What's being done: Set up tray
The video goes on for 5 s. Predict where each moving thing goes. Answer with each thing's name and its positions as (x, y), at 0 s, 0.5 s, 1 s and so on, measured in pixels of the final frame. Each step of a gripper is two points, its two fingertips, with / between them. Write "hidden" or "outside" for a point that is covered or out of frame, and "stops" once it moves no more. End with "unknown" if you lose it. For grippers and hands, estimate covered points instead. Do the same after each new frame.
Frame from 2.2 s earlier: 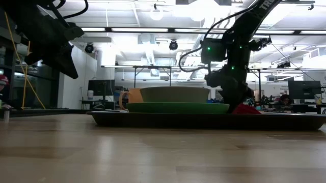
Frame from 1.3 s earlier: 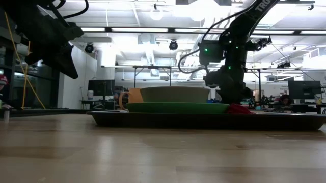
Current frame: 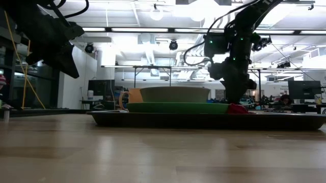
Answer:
robot's left gripper: (78, 77)/(79, 76) (78, 77)/(79, 76) (79, 76)/(80, 76) (68, 81)/(69, 81) (63, 83)/(63, 83) (63, 82)/(63, 83) (63, 82)/(63, 83) (63, 82)/(63, 83) (63, 83)/(63, 83) (63, 83)/(63, 83) (67, 81)/(68, 81)
robot's right gripper: (230, 108)/(230, 108) (234, 108)/(234, 108) (239, 102)/(239, 102) (232, 98)/(232, 98) (231, 100)/(231, 100) (234, 109)/(235, 109) (234, 111)/(235, 111) (231, 116)/(236, 117) (229, 113)/(235, 114) (229, 103)/(236, 104) (255, 77)/(261, 78)

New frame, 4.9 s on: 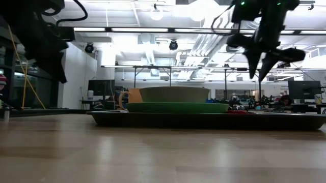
robot's left gripper: (65, 82)/(66, 82) (74, 79)/(75, 78) stops
robot's right gripper: (250, 81)/(256, 82) (261, 74)/(265, 75) (270, 78)/(274, 78) (276, 97)/(279, 97) (276, 110)/(279, 110) (274, 117)/(278, 116) (266, 109)/(269, 108) (270, 116)/(273, 115) (271, 118)/(274, 116) stops

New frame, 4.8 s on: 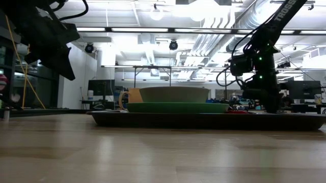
robot's right gripper: (272, 117)/(272, 117) (267, 119)/(272, 118) (266, 120)/(270, 119) (269, 120)/(270, 119) (273, 118)/(274, 118) (279, 112)/(279, 112) (275, 109)/(275, 109) (275, 111)/(279, 109) (284, 120)/(293, 117) (285, 116)/(292, 113) (292, 118)/(300, 115)

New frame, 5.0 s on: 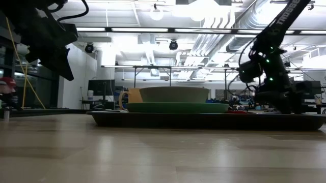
cream-colored utensil: hidden hidden hidden hidden (280, 106) (268, 91) (260, 93) (259, 103) (258, 106) (259, 111) (262, 112)
robot's right gripper: (292, 118)/(300, 115) (293, 123)/(302, 121) (292, 123)/(296, 123) (295, 123)/(296, 122) (286, 111)/(287, 111) (270, 94)/(271, 94) (260, 92)/(261, 93) (256, 108)/(257, 109) (256, 110)/(258, 110) (252, 116)/(253, 116) (258, 118)/(263, 120)

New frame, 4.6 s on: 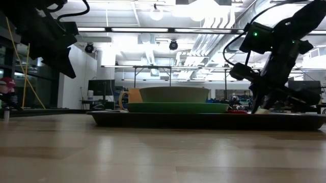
cream-colored utensil: (260, 112) (263, 112) (266, 113) stops
robot's right gripper: (254, 116)/(255, 117) (257, 118)/(263, 121) (258, 118)/(262, 120) (257, 118)/(261, 119) (257, 117)/(261, 119) (255, 116)/(263, 120) (256, 115)/(265, 119) (255, 114)/(262, 117) (263, 116)/(271, 119) (259, 112)/(266, 115) (260, 108)/(267, 111)

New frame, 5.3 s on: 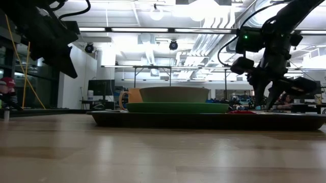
robot's left gripper: (77, 77)/(77, 77) (77, 76)/(78, 76) (79, 75)/(79, 75) (80, 75)/(81, 74) (80, 75)/(81, 74) (80, 75)/(81, 74) (80, 75)/(81, 75) (79, 76)/(80, 76) (85, 70)/(85, 69) (98, 40)/(98, 39) (91, 15)/(91, 14)
robot's right gripper: (258, 106)/(265, 109) (258, 108)/(265, 110) (249, 104)/(255, 107) (246, 106)/(252, 109) (250, 112)/(256, 115) (253, 112)/(260, 115) (249, 110)/(256, 113) (236, 75)/(240, 80) (235, 42)/(237, 47) (240, 34)/(240, 34) (260, 7)/(260, 8)

